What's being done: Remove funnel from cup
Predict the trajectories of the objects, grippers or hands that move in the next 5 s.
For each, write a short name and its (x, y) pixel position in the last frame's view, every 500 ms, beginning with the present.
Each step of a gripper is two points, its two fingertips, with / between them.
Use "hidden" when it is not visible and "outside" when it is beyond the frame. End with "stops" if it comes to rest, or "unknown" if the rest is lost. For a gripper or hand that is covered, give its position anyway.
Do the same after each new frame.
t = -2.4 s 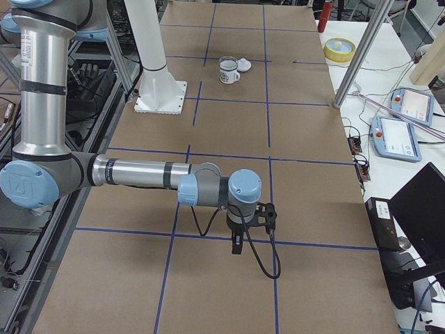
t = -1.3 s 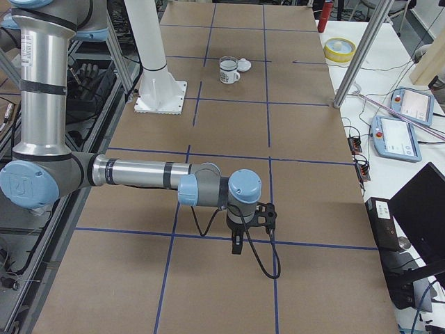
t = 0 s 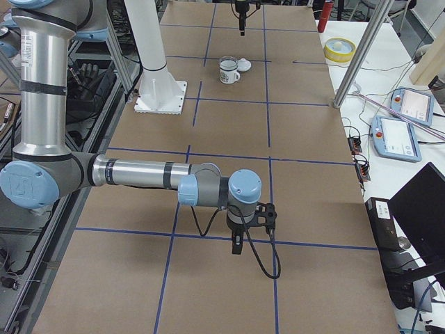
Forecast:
clear glass funnel: (228, 63) (228, 63) (228, 63) (228, 63) (228, 63) (231, 57) (235, 48) (250, 41) (267, 34) (276, 39) (281, 50)
robot's left gripper: (243, 31)/(241, 39) (236, 51)/(235, 60) (229, 62)/(228, 70) (227, 68)/(226, 74) (227, 71)/(226, 72) (226, 68)/(226, 68) (234, 53)/(234, 53) (247, 34)/(247, 34) (270, 30)/(271, 31) (291, 34)/(291, 34) (294, 46)/(295, 46)

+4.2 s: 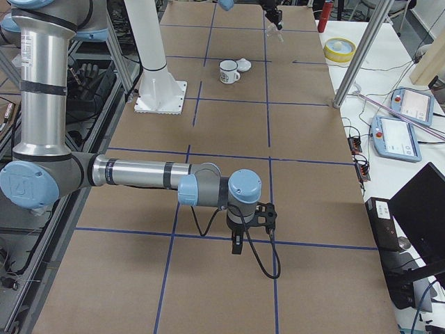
clear glass funnel: (273, 31) (278, 42) (282, 54) (284, 60) (283, 62) (281, 66) stops
robot's left gripper: (279, 32)/(279, 32) (295, 37)/(296, 37) (292, 51)/(292, 51) (288, 58)/(288, 58) (287, 59)/(288, 59) (286, 61)/(287, 60) (280, 64)/(288, 60) (278, 64)/(286, 61) (266, 57)/(273, 58) (257, 51)/(262, 55) (255, 52)/(256, 59)

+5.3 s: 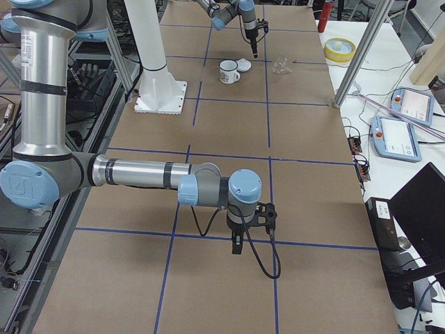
white lid with knob: (243, 65) (243, 65) (243, 65) (243, 65) (243, 65) (243, 65) (242, 62) (240, 54) (238, 47) (235, 50) (231, 58)
robot's left gripper: (254, 53)/(255, 60) (248, 58)/(248, 66) (246, 59)/(246, 66) (245, 61)/(245, 67) (243, 61)/(243, 66) (243, 61)/(243, 65) (243, 62)/(243, 65) (240, 54)/(240, 57) (241, 39)/(241, 42) (233, 50)/(233, 53) (231, 55)/(232, 59)

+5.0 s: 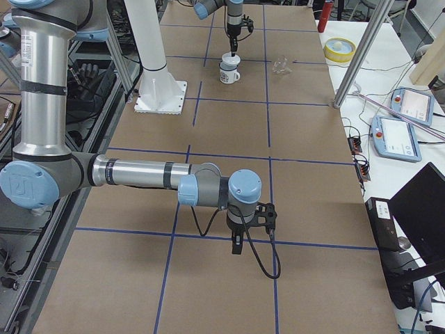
robot's left gripper: (231, 55)/(232, 59) (231, 57)/(231, 60) (230, 58)/(230, 61) (230, 56)/(231, 63) (231, 53)/(233, 61) (246, 43)/(246, 51) (266, 21)/(265, 30) outside/(271, 8) outside outside/(248, 0) outside/(243, 1)

